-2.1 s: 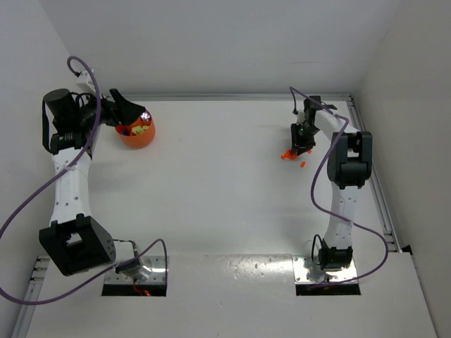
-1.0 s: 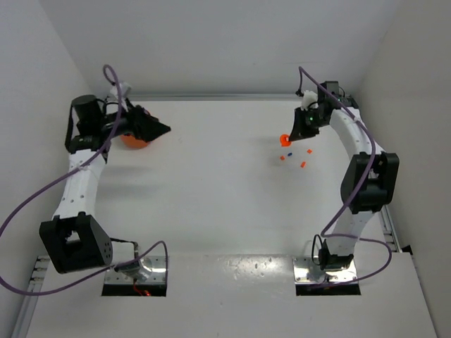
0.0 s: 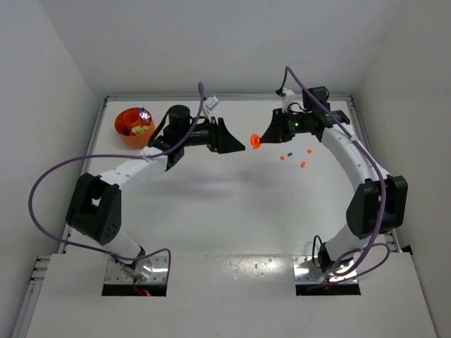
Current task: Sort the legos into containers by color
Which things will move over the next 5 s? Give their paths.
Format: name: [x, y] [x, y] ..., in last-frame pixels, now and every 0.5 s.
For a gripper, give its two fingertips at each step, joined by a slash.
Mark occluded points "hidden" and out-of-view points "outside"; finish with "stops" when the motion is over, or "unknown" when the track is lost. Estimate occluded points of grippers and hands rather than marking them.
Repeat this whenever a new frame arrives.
round orange lego piece: [255, 142] [252, 143] [250, 145] [244, 161] [237, 179] [230, 196] [228, 200] [226, 202] [225, 204] [211, 187] [170, 142]
robot's left gripper: [237, 144]/[244, 147] [241, 140]/[250, 142] [246, 140]/[252, 142] [247, 142]/[250, 143] [248, 144]/[248, 145] [225, 149]/[229, 151] [227, 187]/[231, 194] [218, 193]/[223, 206] [220, 198]/[221, 202] [219, 196]/[219, 196] [152, 125]/[152, 125]
robot's right gripper: [261, 140]/[261, 140] [257, 141]/[257, 141] [255, 143]/[256, 142] [255, 143]/[256, 143] [253, 144]/[258, 142] [256, 147]/[265, 143] [266, 153]/[277, 149] stops

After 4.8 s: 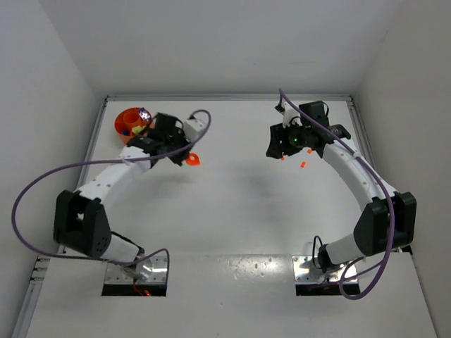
round orange lego piece: [192, 160] [134, 114] [133, 114] [133, 116] hidden hidden hidden hidden hidden hidden hidden
robot's left gripper: [187, 156]/[187, 156] [123, 106]/[123, 106] [119, 108]/[119, 108] [119, 111]/[119, 111] [120, 115]/[128, 118] [116, 94]/[125, 96] [154, 105]/[170, 114] [165, 120]/[180, 129] stops
robot's right gripper: [268, 153]/[278, 150] [267, 152]/[276, 148] [267, 152]/[276, 148] [267, 152]/[276, 149] [267, 152]/[276, 149] [271, 151]/[279, 148] [285, 161]/[292, 159] [288, 158]/[297, 155] [288, 157]/[296, 154] stops

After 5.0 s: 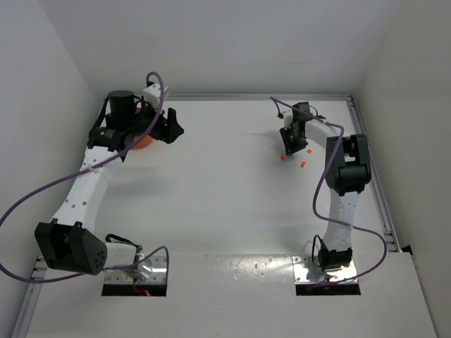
small blue lego: [290, 154] [287, 159] [266, 152] [253, 146] [253, 147] [253, 148] hidden hidden hidden hidden hidden
robot's left gripper: [168, 121]/[183, 130] [171, 127]/[189, 138] [200, 152]/[210, 162] [231, 159]/[237, 166] [244, 143]/[251, 152] [248, 146]/[254, 154] [251, 144]/[254, 150] [251, 147]/[253, 148] [206, 140]/[206, 140] [136, 139]/[136, 139] [120, 134]/[120, 134]
robot's right gripper: [289, 154]/[293, 153] [288, 157]/[290, 156] [258, 144]/[259, 145] [251, 145]/[251, 146] [252, 145]/[252, 146] [252, 146]/[252, 147] [250, 147]/[250, 148] [251, 144]/[252, 151] [264, 128]/[266, 134] [273, 138]/[281, 140] [273, 141]/[281, 142]

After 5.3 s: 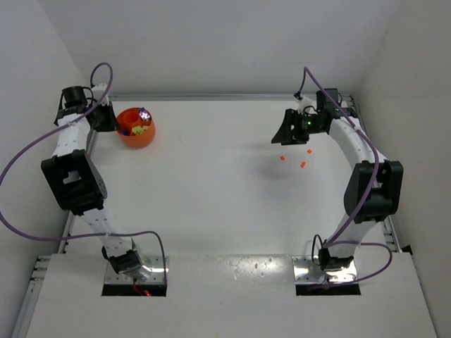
robot's left gripper: [119, 127]/[119, 127] [123, 129]/[125, 129] [121, 127]/[126, 127] [118, 125]/[126, 125] [119, 127]/[124, 127] [123, 127]/[125, 127] [121, 127]/[128, 126] [122, 129]/[127, 129] [121, 128]/[130, 127] [124, 105]/[146, 112] [158, 122]/[177, 132]
robot's right gripper: [273, 141]/[281, 143] [273, 141]/[281, 143] [273, 142]/[281, 143] [273, 143]/[281, 145] [273, 143]/[281, 145] [273, 144]/[281, 146] [273, 144]/[281, 146] [273, 145]/[281, 146] [264, 148]/[271, 149] [276, 152]/[283, 151] [289, 158]/[296, 156]

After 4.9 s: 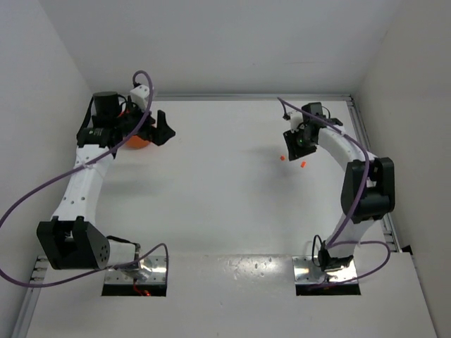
tiny orange lego: [283, 158] [283, 158] [283, 159] [283, 159] hidden [240, 169] [240, 166] hidden hidden hidden hidden
robot's left gripper: [156, 121]/[175, 132] [156, 122]/[176, 129] [155, 122]/[175, 129] [154, 122]/[174, 129] [178, 146]/[192, 157] [218, 167]/[224, 179] [233, 161]/[240, 175] [238, 160]/[241, 166] [236, 161]/[238, 164] [169, 126]/[173, 128] [131, 112]/[135, 112]
robot's right gripper: [291, 159]/[298, 156] [286, 160]/[293, 157] [280, 161]/[287, 158] [282, 158]/[283, 158] [258, 155]/[258, 155] [239, 167]/[239, 167] [239, 162]/[239, 163] [238, 163]/[238, 163] [239, 161]/[239, 165] [255, 139]/[260, 140] [268, 152]/[275, 150]

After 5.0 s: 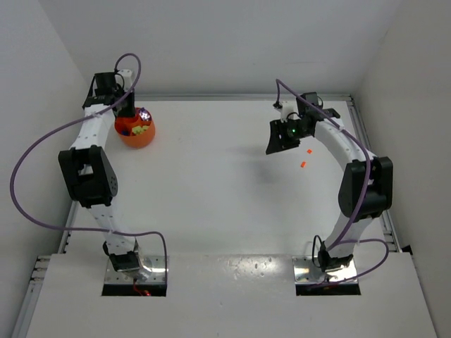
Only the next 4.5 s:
rectangular orange lego: [303, 164] [303, 164] [303, 164] [303, 164] [303, 164] [303, 164] [303, 164] [301, 165] [278, 169] [256, 158]
robot's left gripper: [131, 112]/[135, 112] [131, 113]/[135, 113] [127, 113]/[133, 113] [126, 115]/[136, 115] [140, 110]/[153, 114] [138, 114]/[152, 118] [140, 112]/[154, 116] [143, 111]/[156, 114] [170, 135]/[184, 146] [221, 157]/[228, 174]
robot's right gripper: [268, 152]/[275, 150] [269, 153]/[277, 151] [269, 153]/[277, 152] [274, 155]/[283, 153] [297, 164]/[304, 163] [299, 169]/[307, 169] [300, 168]/[307, 169] [304, 164]/[304, 164] [279, 167]/[279, 167] [256, 159]/[256, 159]

